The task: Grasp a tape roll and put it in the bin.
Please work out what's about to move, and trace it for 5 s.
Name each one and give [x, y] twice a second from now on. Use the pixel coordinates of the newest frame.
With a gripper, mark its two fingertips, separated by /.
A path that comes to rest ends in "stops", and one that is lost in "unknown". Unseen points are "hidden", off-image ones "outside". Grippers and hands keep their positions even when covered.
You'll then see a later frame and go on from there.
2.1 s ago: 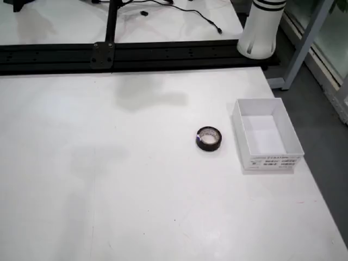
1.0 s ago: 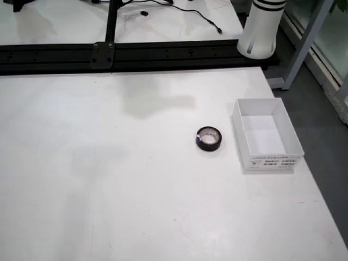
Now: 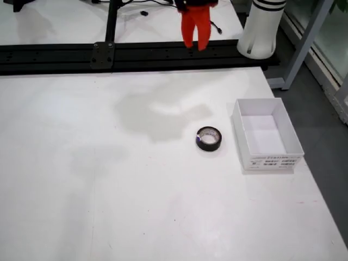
black tape roll: [209, 139] [209, 139] [209, 139] [209, 139] [209, 139] [210, 141] [207, 145] [213, 135] [226, 118] [249, 103] [263, 103]
red gripper: [189, 47]/[201, 50] [199, 78]/[212, 82] [207, 104]/[220, 109] [209, 125]/[222, 131] [209, 139]/[222, 146] [210, 144]/[220, 152] [210, 149]/[216, 155] [218, 136]/[223, 142] [232, 117]/[238, 123] [256, 101]/[263, 107] [269, 102]/[277, 107]

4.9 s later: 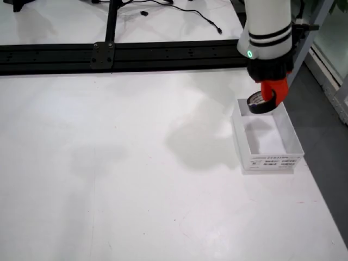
black tape roll: [262, 102] [265, 110] [268, 116] [272, 129] [274, 140] [275, 144] stops
red gripper: [269, 101]/[277, 105] [271, 110]/[279, 114] [273, 117]/[281, 121] [272, 123]/[282, 125] [273, 126]/[278, 127] [266, 115]/[269, 116] [248, 81]/[251, 82] [221, 43]/[224, 44] outside outside outside

